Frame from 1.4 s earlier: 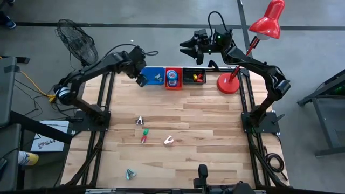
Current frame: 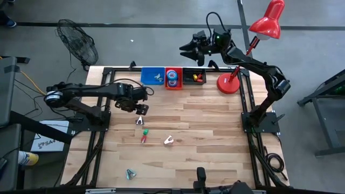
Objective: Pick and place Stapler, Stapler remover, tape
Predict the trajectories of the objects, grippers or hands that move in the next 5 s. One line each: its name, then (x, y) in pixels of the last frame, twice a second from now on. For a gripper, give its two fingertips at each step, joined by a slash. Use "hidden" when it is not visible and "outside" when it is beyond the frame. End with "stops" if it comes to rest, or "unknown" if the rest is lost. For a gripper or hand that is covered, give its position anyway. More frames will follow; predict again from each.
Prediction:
dark staple remover: (140, 121) (140, 121) (140, 121) (140, 121) (140, 121) (140, 121) (140, 120) (159, 110) (187, 95) stops
robot's left gripper: (133, 111)/(140, 113) (134, 115)/(143, 117) (136, 117)/(146, 120) (136, 119)/(145, 122) (136, 120)/(144, 122) (136, 121)/(144, 123) (137, 121)/(141, 123) (137, 121)/(137, 121) (138, 119)/(139, 120) (138, 113)/(141, 117) (138, 110)/(141, 117)
robot's right gripper: (180, 53)/(180, 49) (181, 55)/(180, 51) (181, 56)/(180, 52) (181, 57)/(180, 52) (181, 58)/(180, 53) (181, 58)/(180, 53) (181, 58)/(180, 54) (181, 58)/(180, 54) (182, 61)/(182, 58) (194, 83)/(193, 78) (194, 98)/(191, 92)

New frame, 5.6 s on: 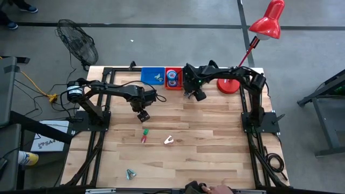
dark staple remover: (188, 95) (188, 95) hidden hidden hidden hidden hidden hidden hidden hidden (153, 77)
robot's left gripper: (139, 110)/(142, 116) (139, 110)/(142, 116) (139, 110)/(142, 117) (139, 110)/(142, 117) (150, 103)/(152, 110) (165, 84)/(165, 92) (170, 77)/(171, 86) (172, 76)/(172, 84) (172, 79)/(172, 82) (169, 78)/(169, 81) (154, 72)/(156, 74)
robot's right gripper: (192, 94)/(189, 89) (190, 98)/(187, 93) (190, 100)/(187, 97) (188, 101)/(187, 99) (186, 99)/(185, 97) (180, 89)/(179, 87) (173, 83)/(174, 80) (172, 84)/(172, 81) (172, 83)/(172, 81) (174, 82)/(174, 76) (180, 74)/(182, 68)

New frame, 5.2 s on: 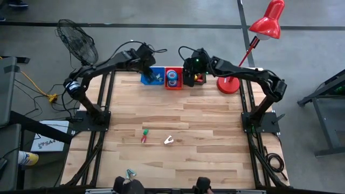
robot's left gripper: (150, 70)/(151, 72) (148, 73)/(150, 74) (148, 74)/(151, 77) (148, 74)/(152, 78) (141, 70)/(146, 75) (131, 74)/(137, 80) (131, 87)/(137, 93) (136, 110)/(141, 116) (138, 122)/(143, 128) (139, 127)/(145, 132) (146, 128)/(152, 132)
robot's right gripper: (182, 73)/(184, 67) (182, 72)/(184, 66) (182, 72)/(184, 66) (183, 74)/(185, 68) (184, 74)/(186, 68) (186, 71)/(188, 65) (189, 73)/(191, 67) (195, 75)/(197, 69) (204, 82)/(206, 77) (204, 89)/(206, 83) (204, 89)/(206, 83)

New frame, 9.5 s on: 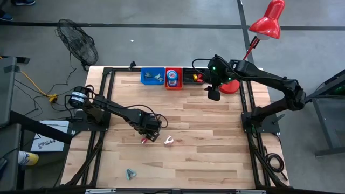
robot's left gripper: (144, 130)/(150, 135) (143, 132)/(148, 136) (143, 133)/(145, 135) (144, 133)/(145, 135) (149, 130)/(150, 131) (158, 120)/(159, 122) (170, 101)/(171, 103) (180, 94)/(181, 96) (186, 92)/(187, 94) stops
robot's right gripper: (204, 90)/(205, 84) (204, 90)/(205, 84) (204, 90)/(205, 84) (205, 90)/(205, 84) (205, 91)/(205, 84) (204, 95)/(203, 89) (200, 99)/(198, 93) (191, 99)/(188, 92) (190, 97)/(188, 90) stops

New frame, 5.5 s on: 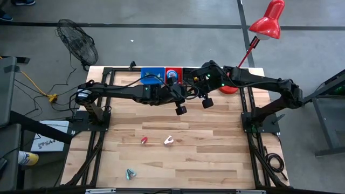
green mini stapler: (189, 93) (189, 93) (190, 90) (194, 79) (194, 76) hidden hidden (192, 79) stops
robot's left gripper: (187, 92)/(188, 95) (187, 92)/(188, 95) (186, 92)/(188, 96) (178, 90)/(179, 94) (165, 89)/(167, 93) (157, 91)/(158, 95) (154, 98)/(156, 101) (146, 106)/(148, 110) (138, 122)/(143, 129) (140, 132)/(146, 139) (141, 137)/(147, 144)
robot's right gripper: (189, 95)/(188, 93) (189, 95)/(188, 93) (191, 93)/(191, 91) (195, 80)/(195, 78) (195, 72)/(196, 71) (193, 77)/(194, 76) (192, 78)/(194, 76) (195, 76)/(198, 73) (197, 77)/(200, 72) (199, 84)/(202, 79) (199, 88)/(202, 82)

